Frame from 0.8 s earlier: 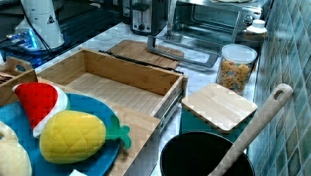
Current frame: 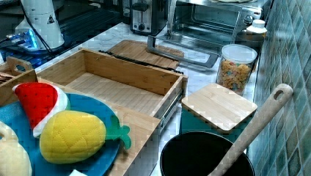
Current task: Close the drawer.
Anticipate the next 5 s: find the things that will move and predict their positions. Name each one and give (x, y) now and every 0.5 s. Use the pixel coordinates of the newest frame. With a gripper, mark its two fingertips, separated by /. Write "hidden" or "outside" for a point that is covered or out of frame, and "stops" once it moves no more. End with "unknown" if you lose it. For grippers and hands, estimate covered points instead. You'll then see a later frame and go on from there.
wooden drawer with black handle: (118, 87) (118, 87) (118, 87) (118, 87) (118, 87) (117, 87) (116, 88) (105, 99) (86, 116) (72, 130) (72, 131)
black robot gripper: outside outside outside (154, 56)/(157, 57) (150, 65)/(154, 66) (149, 66)/(152, 67) (147, 66)/(151, 67) (138, 75)/(142, 76) (125, 90)/(128, 91) (109, 102)/(114, 104) (109, 102)/(114, 104)

